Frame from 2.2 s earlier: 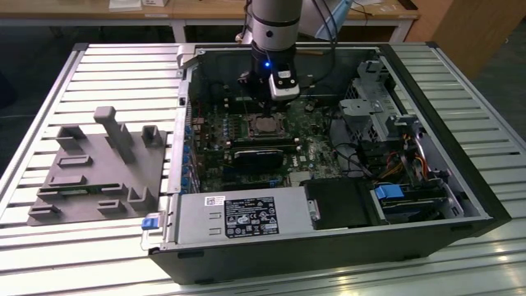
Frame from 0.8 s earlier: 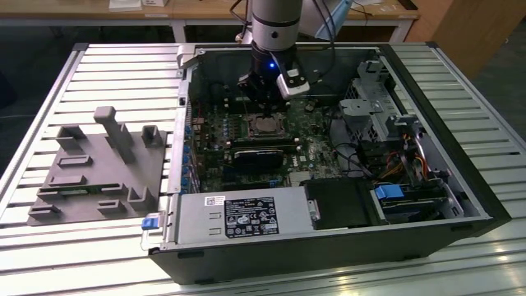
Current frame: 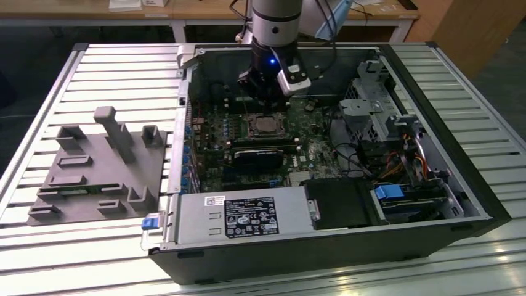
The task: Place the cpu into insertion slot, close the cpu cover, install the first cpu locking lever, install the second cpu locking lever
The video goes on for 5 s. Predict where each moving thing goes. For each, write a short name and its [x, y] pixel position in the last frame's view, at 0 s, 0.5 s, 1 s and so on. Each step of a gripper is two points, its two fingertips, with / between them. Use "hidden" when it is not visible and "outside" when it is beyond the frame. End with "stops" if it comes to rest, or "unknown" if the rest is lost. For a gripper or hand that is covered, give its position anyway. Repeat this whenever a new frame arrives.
gripper: [267, 116]/[267, 116] [267, 115]/[267, 115] [264, 115]/[264, 115] [258, 115]/[258, 115] [252, 116]/[251, 116] [246, 116]/[246, 116] [242, 116]/[242, 116] [242, 114]/[242, 114] [242, 111]/[242, 111] [240, 107]/[240, 107] [238, 105]/[238, 105]

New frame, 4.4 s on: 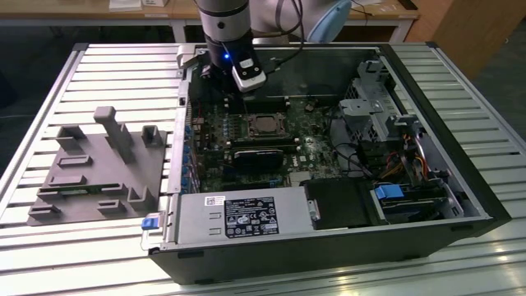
first metal cpu locking lever: [245, 106] [245, 106] [245, 106] [246, 106] [248, 105] [251, 105] [254, 106] [257, 107] [260, 108] stops
gripper: [241, 108]/[241, 108] [239, 105]/[238, 105] [238, 102]/[237, 102] [238, 101]/[238, 101] [244, 101]/[244, 101] [253, 100]/[253, 100] [260, 100]/[260, 100] [261, 101]/[261, 101] [264, 101]/[264, 101] [264, 103]/[264, 103] [264, 106]/[264, 106]

